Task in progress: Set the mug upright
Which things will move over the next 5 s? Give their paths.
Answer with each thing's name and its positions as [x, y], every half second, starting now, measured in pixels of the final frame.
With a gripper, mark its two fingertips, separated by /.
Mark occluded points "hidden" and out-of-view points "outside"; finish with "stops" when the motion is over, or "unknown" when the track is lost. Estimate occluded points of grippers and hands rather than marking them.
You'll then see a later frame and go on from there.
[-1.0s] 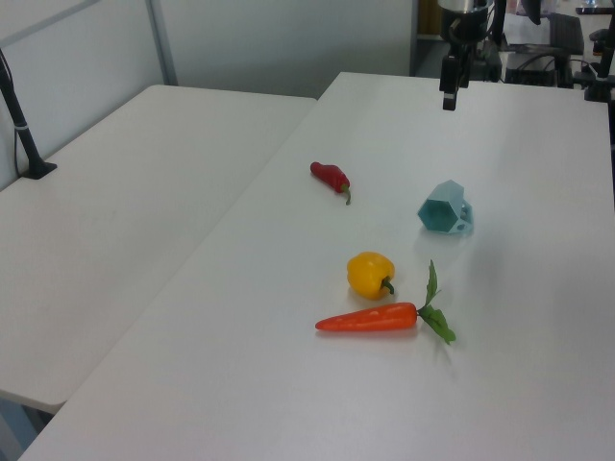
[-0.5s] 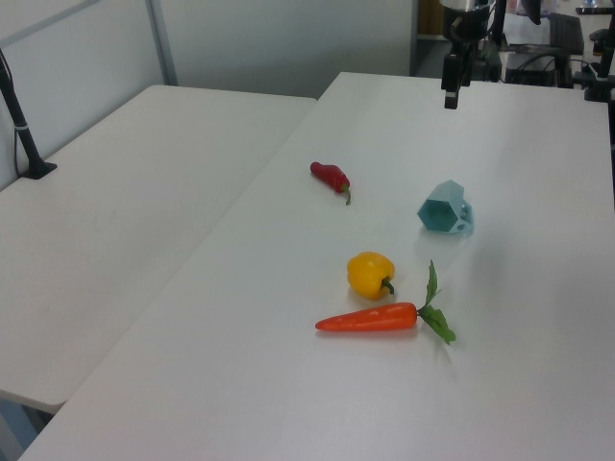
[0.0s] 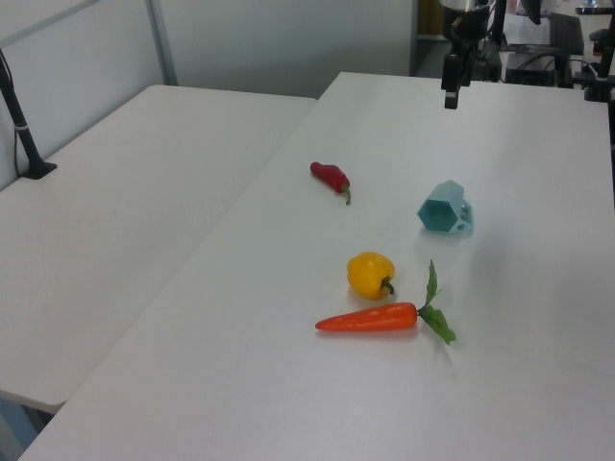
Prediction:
light teal hexagonal mug: [445, 208] [445, 208] [445, 208] [445, 208] [445, 208] [452, 202] [457, 188] [455, 182] [432, 204] [419, 219] [417, 223]
gripper: [463, 87]/[450, 108] [462, 89]/[451, 112] [449, 116]/[445, 149] [448, 153]/[442, 193] [451, 174]/[445, 210] [461, 186]/[459, 197] [459, 172]/[458, 177] [451, 170]/[450, 174] [425, 198]/[424, 201] [426, 190]/[420, 204] [426, 156]/[416, 178]

